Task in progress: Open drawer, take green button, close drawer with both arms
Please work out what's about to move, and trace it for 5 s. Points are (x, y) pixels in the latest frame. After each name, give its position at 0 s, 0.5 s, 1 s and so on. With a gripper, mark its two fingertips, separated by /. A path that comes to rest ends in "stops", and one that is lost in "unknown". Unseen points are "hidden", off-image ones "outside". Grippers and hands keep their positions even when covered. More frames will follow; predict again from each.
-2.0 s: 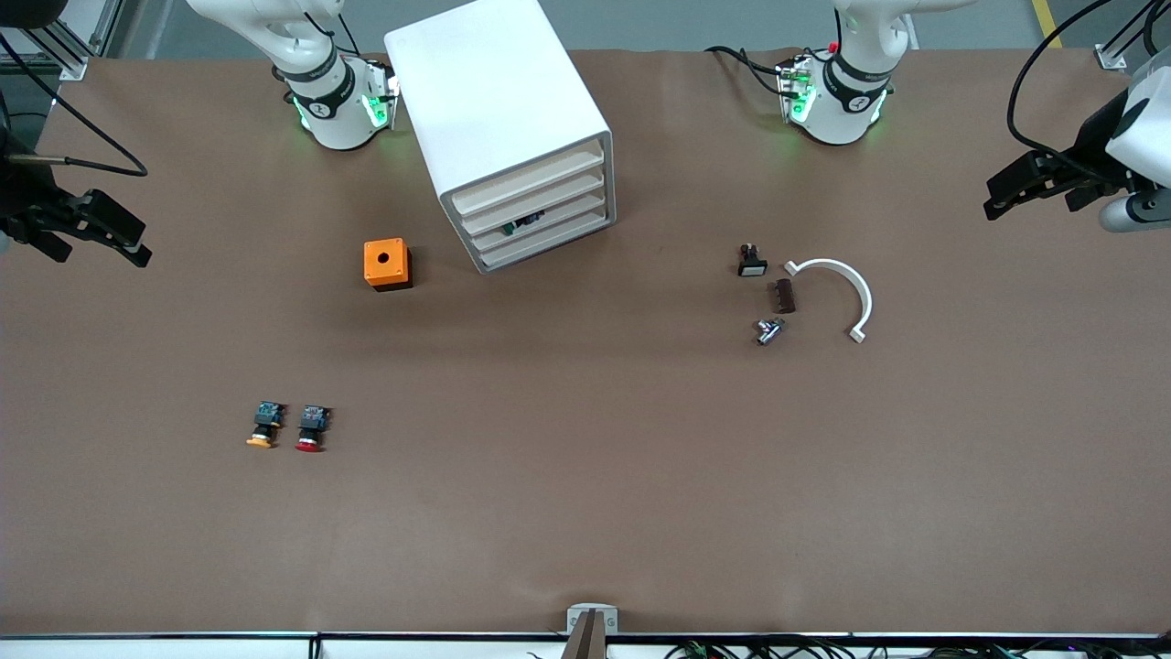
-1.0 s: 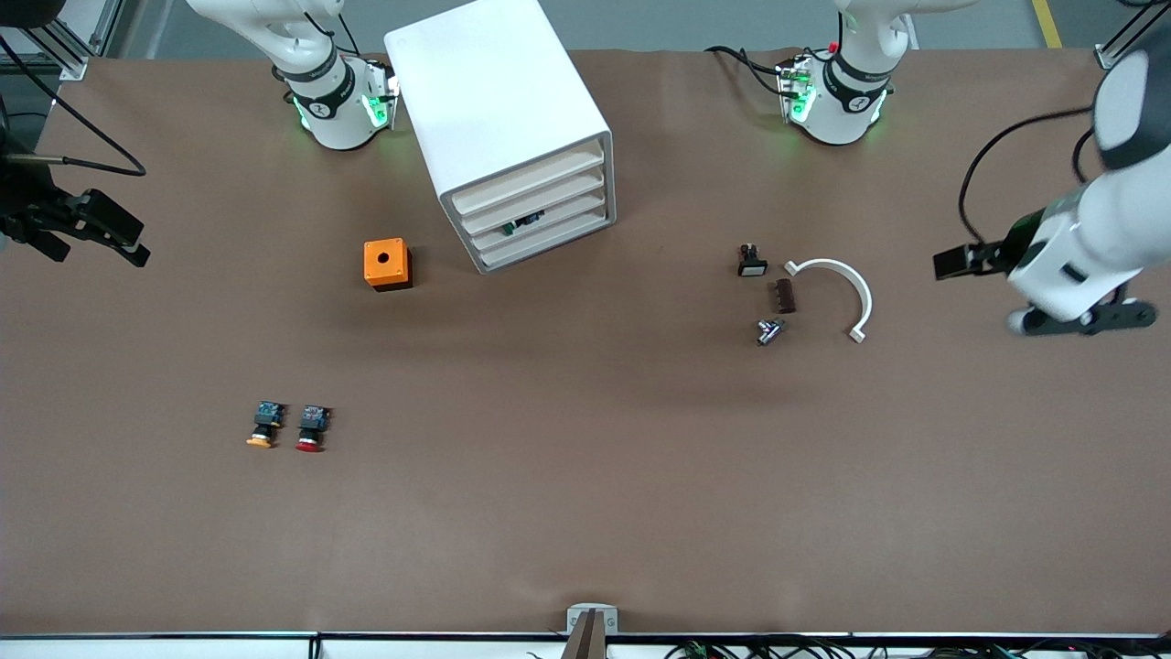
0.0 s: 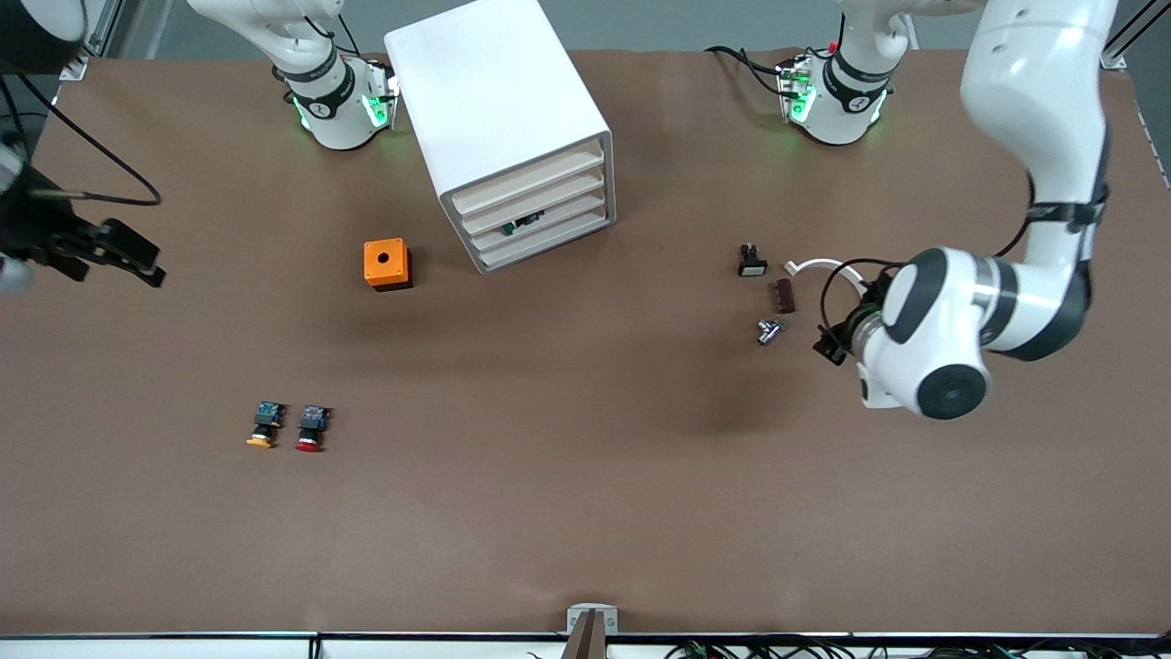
green push button: (523, 221) (523, 221) (523, 221) (523, 221) (523, 221) (523, 221) (525, 223) (534, 241) (547, 269) (553, 282) (553, 282)
white drawer: (514, 176) (514, 176) (514, 176) (514, 176) (514, 176) (514, 176) (515, 178) (524, 196) (538, 223) (543, 234) (543, 234)
robot's left gripper: (823, 327)/(860, 286) (770, 326)/(784, 278) (706, 302)/(712, 258) (634, 269)/(631, 239) (581, 241)/(575, 217) (567, 224)/(562, 205) (561, 209)/(559, 204) (578, 243)/(577, 238) (586, 263)/(585, 258) (600, 288)/(597, 271) (628, 308)/(625, 273)
robot's right gripper: (91, 277)/(161, 283) (212, 306)/(271, 324) (318, 334)/(364, 364) (427, 354)/(463, 393) (477, 373)/(507, 414) (499, 368)/(526, 412) (510, 367)/(536, 411) (510, 368)/(536, 411) (511, 356)/(540, 398) (513, 327)/(547, 365) (519, 287)/(551, 323)

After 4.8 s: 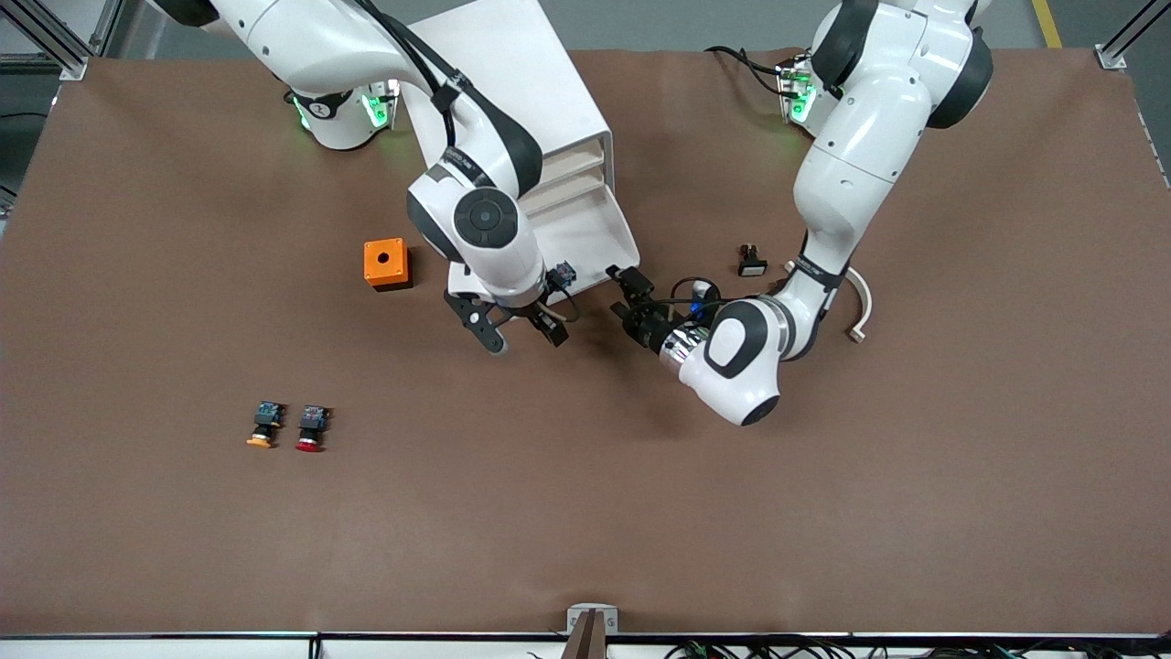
green push button: (553, 282) (553, 282) (553, 282) (553, 282) (539, 297) (448, 349) (377, 389) (356, 418) (353, 425) (359, 428) (360, 433)
white drawer: (543, 234) (543, 234) (543, 234) (543, 234) (543, 234) (543, 234) (543, 234) (543, 234) (541, 228) (527, 201) (519, 186)
robot's left gripper: (611, 301)/(607, 268) (684, 331)/(683, 294) (729, 339)/(727, 291) (772, 337)/(778, 277) (779, 325)/(814, 271) (718, 324)/(774, 298) (595, 343)/(647, 334) (572, 345)/(619, 342) (553, 312)/(600, 307) (530, 272)/(575, 262) (515, 246)/(559, 232)
robot's right gripper: (519, 300)/(552, 336) (536, 266)/(567, 301) (540, 263)/(569, 295) (548, 273)/(561, 288) (544, 280)/(558, 294) (446, 334)/(466, 346) (360, 379)/(381, 386) (345, 412)/(365, 416) (340, 417)/(360, 421) (346, 420)/(365, 424) (305, 446)/(349, 456)

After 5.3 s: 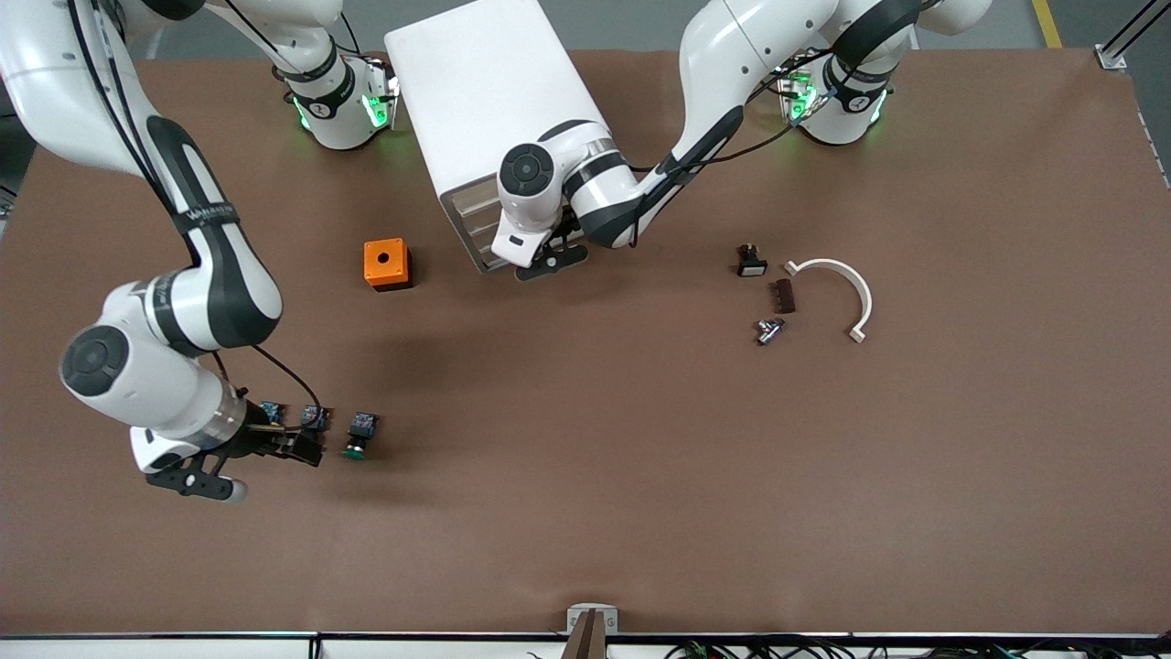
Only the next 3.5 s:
robot's left gripper: (516, 250)/(559, 235) (578, 322)/(625, 297) (699, 333)/(757, 307) (852, 312)/(923, 288) (976, 285)/(1054, 271) (1004, 234)/(1083, 224) (983, 208)/(1061, 201) (977, 212)/(1056, 205)
robot's right gripper: (265, 450)/(314, 460) (209, 412)/(271, 422) (171, 354)/(240, 365) (99, 283)/(172, 294) (87, 249)/(161, 260) (69, 249)/(142, 262) (38, 246)/(116, 256) (42, 243)/(119, 252)

